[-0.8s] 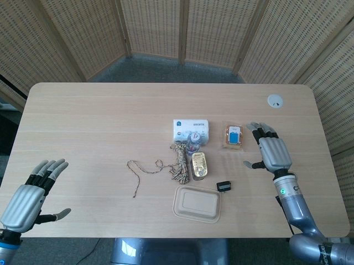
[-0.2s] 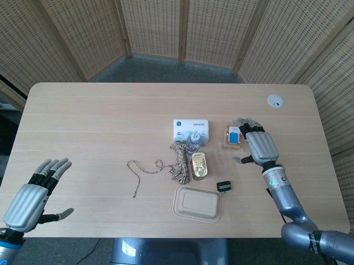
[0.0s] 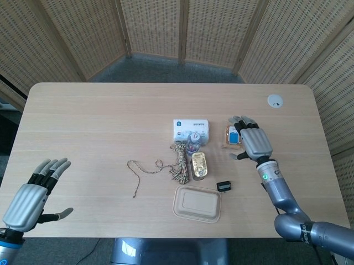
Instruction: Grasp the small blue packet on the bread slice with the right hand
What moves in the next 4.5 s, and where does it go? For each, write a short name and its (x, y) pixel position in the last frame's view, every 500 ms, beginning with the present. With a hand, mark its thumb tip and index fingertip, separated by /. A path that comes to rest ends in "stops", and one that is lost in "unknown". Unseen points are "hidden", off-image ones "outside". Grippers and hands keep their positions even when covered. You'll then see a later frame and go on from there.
right robot hand: (230, 155)/(229, 119) (227, 152)/(226, 126) (231, 151)/(229, 124) (235, 150)/(233, 123) (236, 150)/(235, 127) (237, 149)/(235, 132) (236, 150)/(235, 135) (234, 150)/(234, 135) (232, 146)/(235, 132) (231, 142)/(236, 129)

